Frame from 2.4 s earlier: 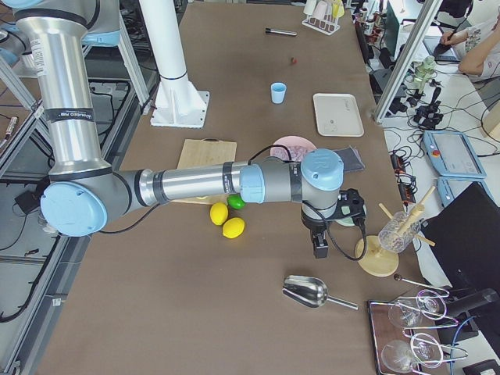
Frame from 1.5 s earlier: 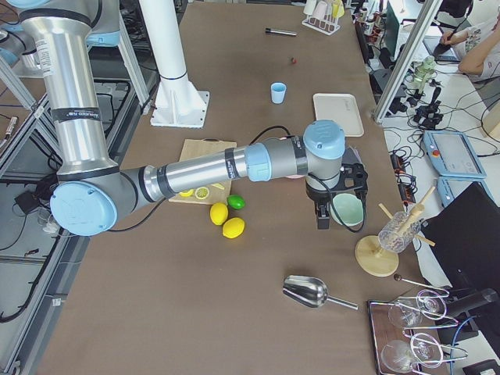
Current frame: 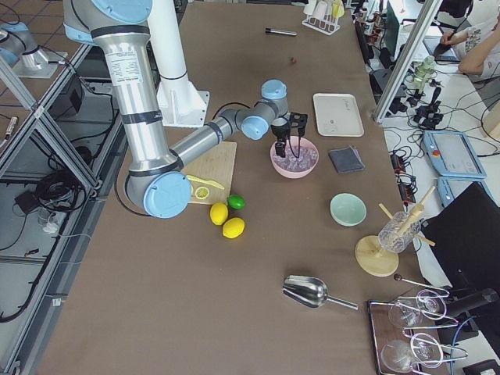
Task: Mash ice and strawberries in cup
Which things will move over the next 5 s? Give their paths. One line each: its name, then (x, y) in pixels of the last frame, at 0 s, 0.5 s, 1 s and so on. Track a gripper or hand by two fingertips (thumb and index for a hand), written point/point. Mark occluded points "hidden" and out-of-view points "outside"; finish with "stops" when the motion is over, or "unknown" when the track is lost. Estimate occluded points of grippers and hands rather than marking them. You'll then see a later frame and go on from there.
clear ice cube: (279, 159) (279, 159) (278, 159) (279, 153) (283, 132) (287, 111) (286, 96) (282, 87) hidden hidden hidden
robot's right gripper: (287, 140)/(283, 156) (283, 146)/(278, 162) (282, 148)/(278, 162) (282, 154)/(280, 160) (286, 149)/(285, 153) (295, 114)/(294, 118) (289, 87)/(288, 91) (285, 84)/(285, 88) (282, 84)/(281, 87) (280, 84)/(280, 88) (291, 72)/(290, 85)

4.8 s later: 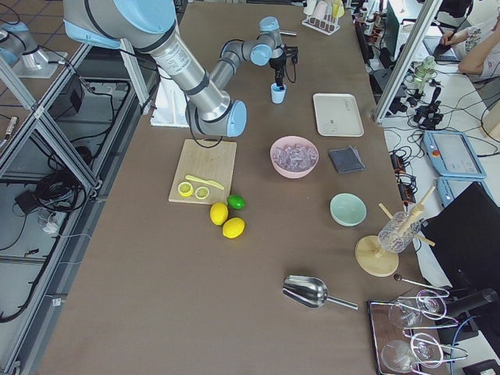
robot's right gripper: (283, 79)/(282, 89) (292, 83)/(294, 97) (290, 121)/(298, 135) (293, 140)/(302, 153) (293, 144)/(302, 158) (291, 143)/(299, 157) (292, 145)/(299, 158) stops

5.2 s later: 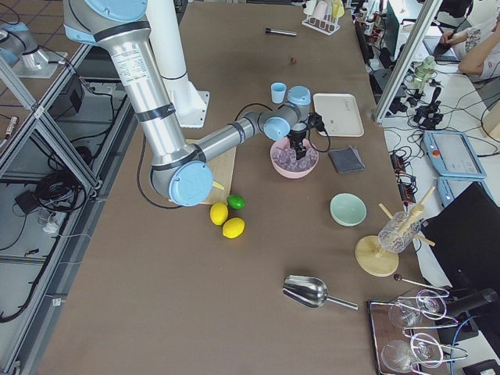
clear ice cube: (298, 158) (297, 157) (298, 150) (298, 143) (296, 111) (291, 101) (286, 93) (281, 84) hidden hidden hidden
robot's left gripper: (308, 0)/(304, 8) (307, 1)/(303, 8) (307, 1)/(303, 8) (307, 1)/(303, 8) (307, 3)/(303, 10) (306, 5)/(302, 12) (306, 10)/(302, 17) (307, 11)/(302, 18) (306, 12)/(302, 19) (307, 12)/(302, 19) (308, 31)/(303, 39)
robot's right gripper: (292, 148)/(298, 159) (293, 150)/(297, 158) (294, 151)/(298, 158) (297, 137)/(300, 144) (297, 105)/(299, 112) (292, 83)/(292, 89) (287, 75)/(286, 81) (285, 79)/(284, 84) (282, 80)/(281, 85) (281, 79)/(280, 88) (286, 71)/(286, 84)

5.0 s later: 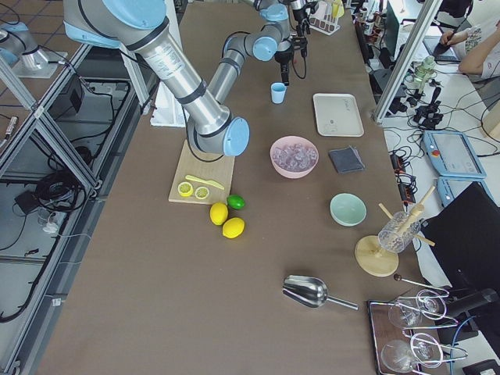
red strawberry: (293, 60) hidden hidden (294, 60) (296, 60) (298, 59) (296, 62) (292, 68) (286, 77) (281, 84) hidden
robot's left gripper: (307, 33)/(303, 41) (298, 53)/(294, 61) (295, 55)/(292, 63) (295, 56)/(292, 64) (295, 59)/(292, 63) (296, 59)/(294, 62) (302, 57)/(301, 59) (293, 66)/(292, 69) (284, 78)/(283, 81) (282, 81)/(281, 85) (286, 69)/(283, 78)
robot's right gripper: (287, 72)/(287, 85) (301, 98)/(306, 115) (289, 157)/(299, 176) (280, 188)/(291, 208) (281, 189)/(292, 210) (282, 188)/(292, 209) (282, 189)/(293, 209) (283, 190)/(293, 210) (278, 199)/(288, 220) stops

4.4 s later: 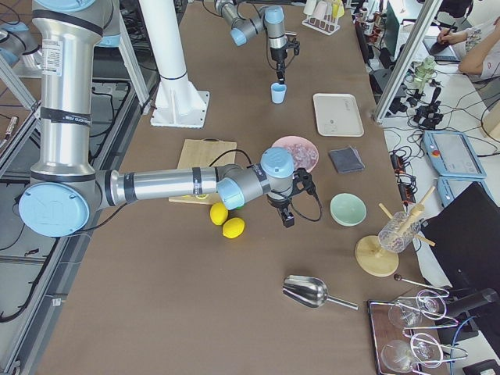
metal muddler with black tip: (280, 32) (280, 32) (280, 32) (280, 32) (280, 32) (281, 32) (281, 32) (282, 31) (290, 28) (309, 21) (308, 29)
hand on the left: (441, 41)/(437, 41) (441, 41)/(437, 41) (442, 41)/(437, 41) (442, 41)/(438, 41) (444, 42)/(439, 42) (445, 42)/(440, 42) (445, 45)/(440, 45) stops
robot's left gripper: (282, 81)/(281, 84) (283, 75)/(281, 83) (297, 44)/(293, 53) (297, 30)/(292, 38) (288, 29)/(285, 36) (286, 26)/(283, 34) (284, 28)/(282, 34) (284, 32)/(283, 34) (292, 27)/(291, 29) (313, 17)/(312, 19) (323, 20)/(323, 22)

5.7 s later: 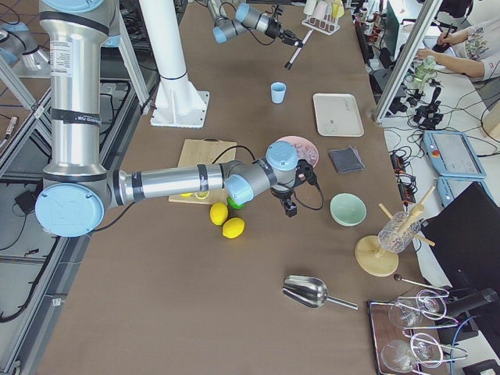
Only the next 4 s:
metal muddler with black tip: (299, 48) (294, 57) (289, 65) (284, 73) (285, 71) (287, 70) (287, 70) (291, 61) (301, 41)
robot's left gripper: (302, 44)/(302, 46) (292, 54)/(292, 56) (289, 61)/(289, 64) (286, 69)/(286, 71) (289, 61)/(288, 63) (289, 63)/(289, 65) (288, 69)/(288, 71) (297, 60)/(296, 61) (313, 39)/(312, 41)

